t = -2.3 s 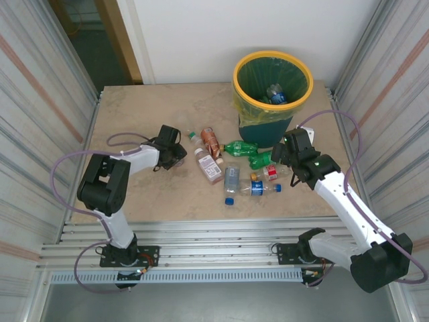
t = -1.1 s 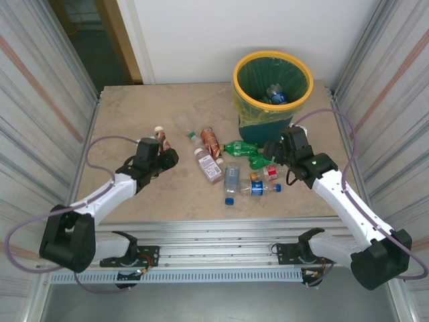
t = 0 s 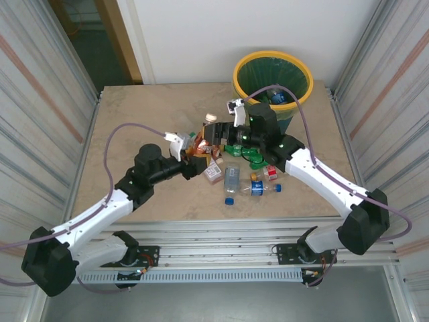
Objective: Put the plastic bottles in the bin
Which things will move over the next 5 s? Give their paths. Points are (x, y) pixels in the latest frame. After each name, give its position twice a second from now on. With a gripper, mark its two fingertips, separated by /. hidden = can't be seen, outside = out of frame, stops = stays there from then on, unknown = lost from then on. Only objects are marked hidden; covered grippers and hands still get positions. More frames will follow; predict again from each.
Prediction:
brown coffee bottle with white swirl: (204, 137) (209, 139) (223, 134) (260, 90) (265, 78) (260, 76) (259, 82) (263, 87) stops
robot's left gripper: (202, 150)/(210, 156) (206, 150)/(216, 159) (192, 140)/(209, 154) (169, 141)/(191, 151) (162, 142)/(185, 150) (158, 143)/(181, 150) (157, 143)/(180, 149) (157, 145)/(180, 147) (153, 144)/(177, 140) (161, 136)/(183, 128) (172, 130)/(193, 122)
robot's right gripper: (203, 130)/(217, 128) (204, 129)/(210, 128) (216, 123)/(223, 122) (262, 74)/(270, 75) (280, 49)/(287, 52) (262, 60)/(269, 63) (255, 69)/(266, 74) (258, 66)/(276, 72) (273, 74)/(298, 80) (290, 112)/(317, 119) (297, 136)/(324, 144)

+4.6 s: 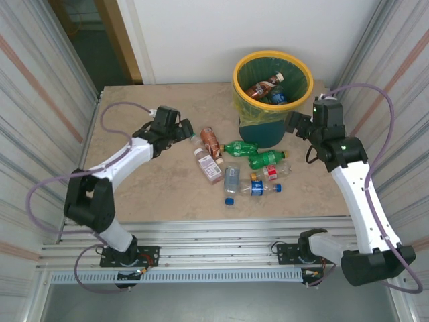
clear bottle with green label: (188, 129) (188, 129) (184, 130) (179, 130) (175, 132) (172, 136) (168, 133) (171, 137) (173, 141) (173, 140) (172, 137)
robot's left gripper: (164, 136)/(186, 128) (172, 129)/(192, 120) (171, 129)/(190, 120) (172, 129)/(186, 123) (167, 134)/(179, 128) (168, 136)/(178, 131) (164, 127)/(174, 120) (167, 129)/(178, 123) (169, 136)/(179, 130) (170, 136)/(178, 129) (162, 138)/(178, 126)
robot's right gripper: (293, 119)/(320, 126) (298, 137)/(325, 145) (299, 136)/(326, 145) (296, 134)/(323, 143) (291, 134)/(317, 142) (283, 134)/(309, 141) (246, 137)/(268, 137) (204, 145)/(221, 141) (179, 154)/(194, 149) (171, 159)/(181, 155) (172, 155)/(179, 152)

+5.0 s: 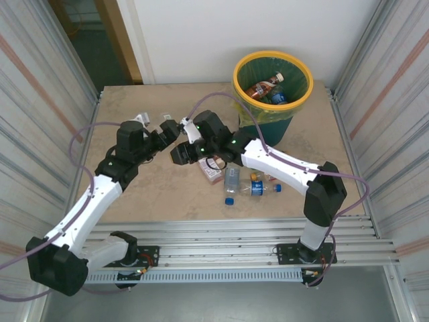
clear bottle with green label: (172, 137) (204, 109) (250, 76) (270, 65) (264, 77) (259, 90) (259, 97) stops
robot's left gripper: (162, 138)/(178, 126) (148, 128)/(164, 125) (143, 131)/(162, 128) (144, 133)/(162, 128) (144, 134)/(163, 129) (144, 137)/(163, 131) (149, 139)/(169, 132) (178, 152)/(201, 149) (192, 164)/(214, 161) (197, 167)/(220, 164) (197, 170)/(219, 168)
robot's right gripper: (172, 155)/(179, 152) (197, 136)/(205, 133) (251, 92)/(261, 92) (265, 85)/(275, 86) (263, 89)/(272, 89) (261, 87)/(276, 87) (266, 79)/(285, 78) (281, 105)/(310, 105) (287, 132)/(315, 136) (286, 133)/(313, 137) (284, 133)/(311, 138)

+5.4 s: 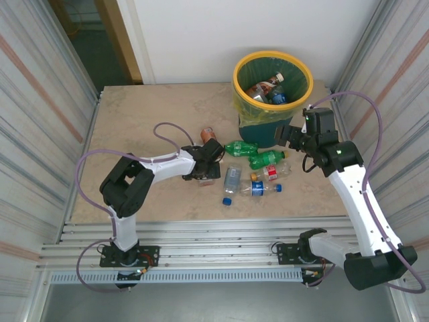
square clear bottle with white cap: (204, 168) (201, 166) (198, 165) (199, 157) (200, 150) (200, 142) (207, 140) (222, 125) (259, 84) (280, 65) (273, 72)
robot's left gripper: (194, 174)/(213, 173) (196, 175)/(210, 174) (191, 173)/(206, 173) (188, 155)/(203, 158) (195, 151)/(209, 157) (198, 148)/(212, 155) (195, 147)/(215, 159) (189, 148)/(208, 163) (183, 146)/(203, 160) (179, 146)/(201, 159) (176, 147)/(198, 158)
robot's right gripper: (282, 133)/(309, 137) (282, 132)/(308, 137) (278, 132)/(304, 137) (254, 126)/(275, 130) (212, 135)/(230, 133) (196, 143)/(209, 140) (198, 141)/(205, 140) (215, 125)/(223, 124) (260, 79)/(268, 80) (279, 58)/(288, 61) (270, 69)/(278, 72)

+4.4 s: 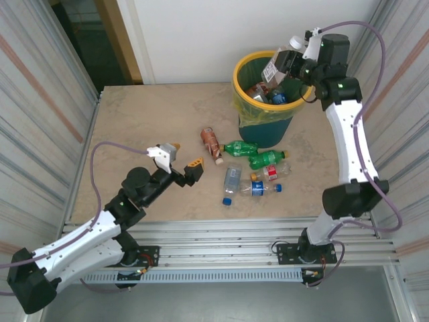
square clear bottle with white cap: (281, 64) (275, 71) (269, 78) stops
copper-brown coffee bottle: (212, 145) (212, 145) (212, 145) (212, 145) (212, 145) (212, 145) (211, 145) (210, 145) (208, 145) (203, 146) (194, 148)
robot's left gripper: (180, 146)/(202, 158) (176, 147)/(198, 158) (174, 147)/(197, 158) (173, 149)/(196, 158) (175, 149)/(198, 156) (177, 148)/(201, 151) (185, 145)/(207, 144) (196, 143)/(216, 141) (196, 142)/(215, 139) (194, 143)/(207, 141) (188, 149)/(199, 146)
robot's right gripper: (279, 58)/(287, 60) (271, 68)/(280, 71) (263, 74)/(271, 77) (259, 77)/(273, 83) (268, 70)/(287, 76) (279, 90)/(304, 94) (293, 117)/(321, 123) (298, 124)/(326, 132) (297, 127)/(324, 134) (295, 127)/(322, 135) (288, 127)/(314, 133)

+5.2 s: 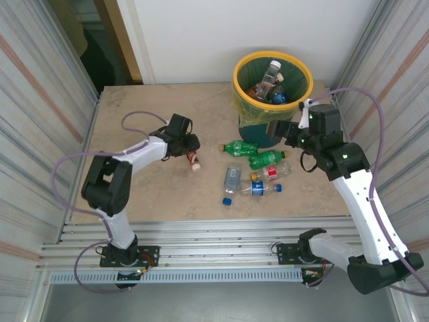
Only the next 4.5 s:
copper-brown coffee bottle: (189, 150) (183, 144) (177, 139) (184, 134) (191, 130) (205, 117) (262, 84) (286, 66) (282, 85) (279, 99)
robot's left gripper: (184, 148)/(195, 144) (178, 141)/(188, 136) (175, 134)/(184, 130) (176, 135)/(185, 131) (172, 136)/(187, 129) (156, 128)/(173, 127) (150, 132)/(168, 131) stops
robot's right gripper: (273, 126)/(299, 129) (217, 141)/(237, 136) (186, 159)/(200, 153) (178, 157)/(186, 153) (178, 155)/(184, 152) (204, 132)/(211, 131) (258, 100)/(266, 101) (277, 82)/(285, 84) (276, 84)/(286, 86) (274, 83)/(292, 86)

